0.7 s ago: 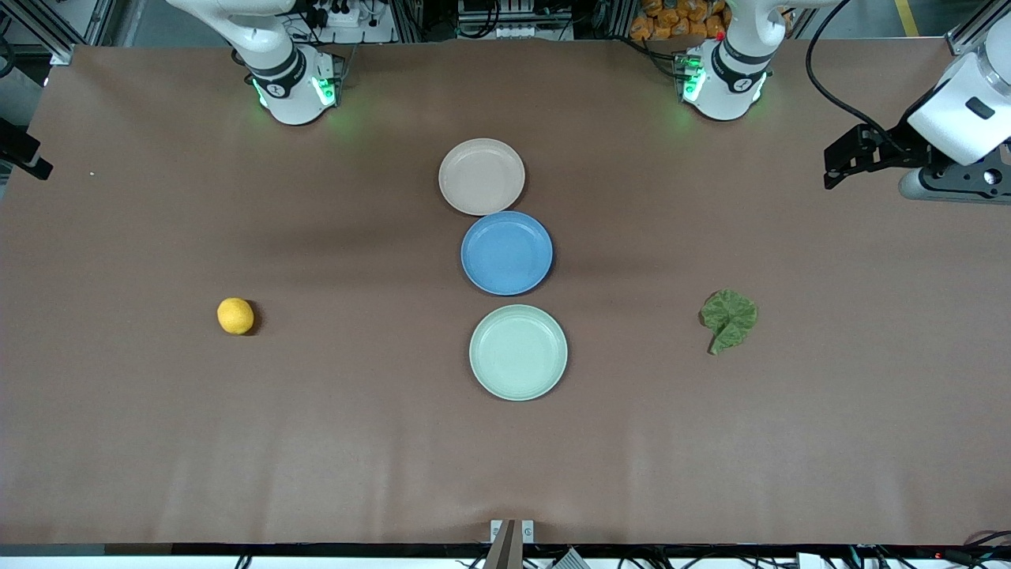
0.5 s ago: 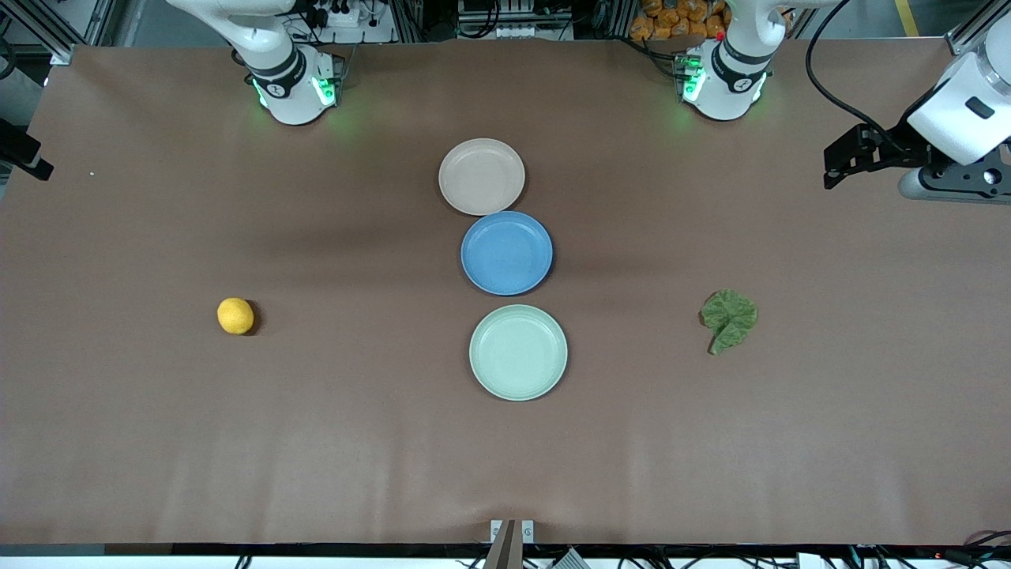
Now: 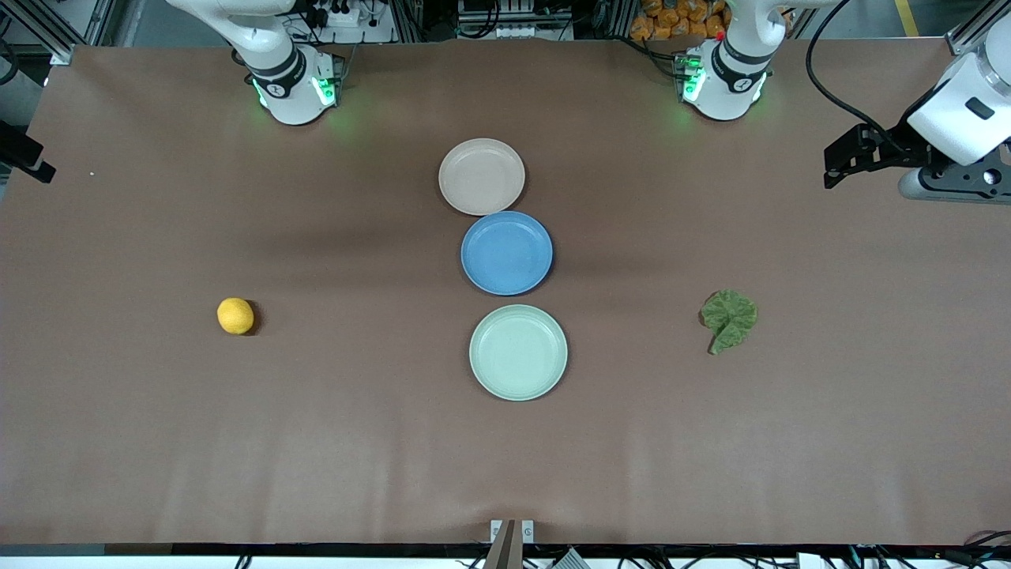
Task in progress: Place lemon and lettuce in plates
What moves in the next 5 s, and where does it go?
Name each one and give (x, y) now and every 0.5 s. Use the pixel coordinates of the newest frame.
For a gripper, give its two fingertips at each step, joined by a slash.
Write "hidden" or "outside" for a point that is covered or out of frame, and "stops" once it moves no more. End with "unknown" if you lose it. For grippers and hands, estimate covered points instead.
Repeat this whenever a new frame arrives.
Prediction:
yellow lemon: (235, 316) (235, 316) (235, 316) (235, 316) (235, 316) (235, 316) (235, 316) (235, 316) (226, 304) (290, 274) (335, 253)
green lettuce leaf: (728, 319) (728, 319) (728, 319) (728, 319) (728, 319) (728, 319) (728, 319) (728, 319) (727, 318) (715, 324) (697, 329)
robot's left gripper: (828, 183)/(897, 188) (814, 202)/(879, 207) (778, 239)/(836, 244) (741, 282)/(794, 289) (720, 307)/(767, 314) (714, 321)/(758, 328) (711, 323)/(754, 330) (710, 325)/(751, 331) (713, 329)/(739, 333) (724, 334)/(725, 334) (694, 342)/(696, 342)
robot's right gripper: outside/(51, 178) outside/(56, 182) (56, 237)/(114, 245) (142, 298)/(190, 303) (191, 309)/(233, 314) (210, 322)/(250, 325) (218, 321)/(255, 324) (222, 322)/(253, 323) (212, 309)/(246, 310) (255, 284)/(292, 280) (337, 260)/(373, 248)

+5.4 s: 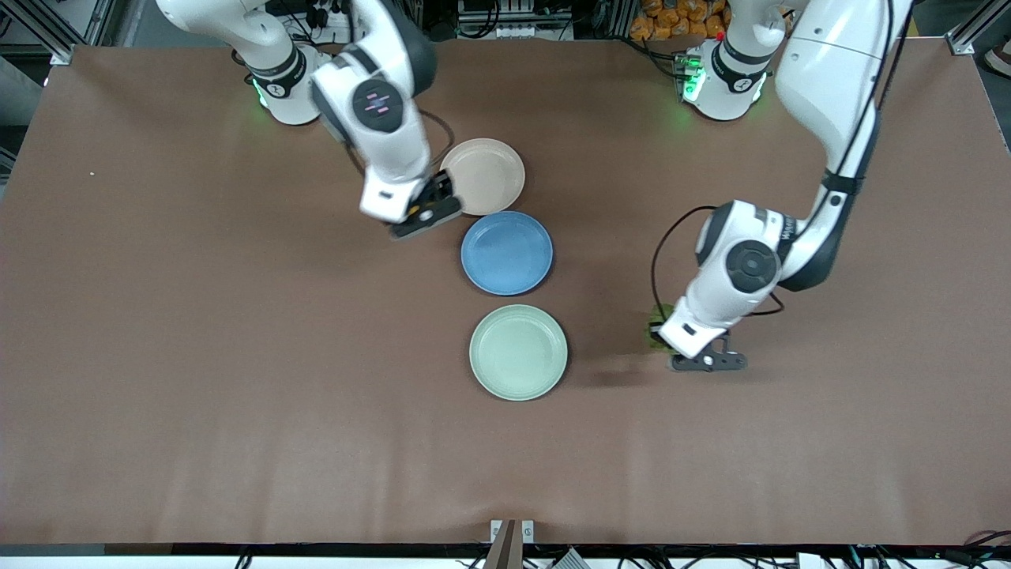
green lettuce leaf: (671, 329) (593, 320) (550, 326) (523, 340) (514, 349) stops
robot's left gripper: (667, 345)/(669, 345) (593, 330)/(595, 329) (552, 333)/(553, 332) (515, 341)/(527, 338) (519, 355)/(560, 343) (600, 370)/(641, 352) (662, 360)/(708, 348) (716, 345)/(764, 339) (751, 324)/(806, 321) (792, 276)/(853, 278) (809, 222)/(874, 224)
robot's right gripper: (406, 220)/(439, 205) (449, 185)/(478, 169) (471, 176)/(496, 162) (470, 180)/(501, 164) (466, 182)/(502, 167) (435, 186)/(477, 175) (368, 227)/(416, 219) (266, 272)/(319, 265) (170, 290)/(224, 289) (119, 289)/(172, 292) (58, 268)/(119, 274)

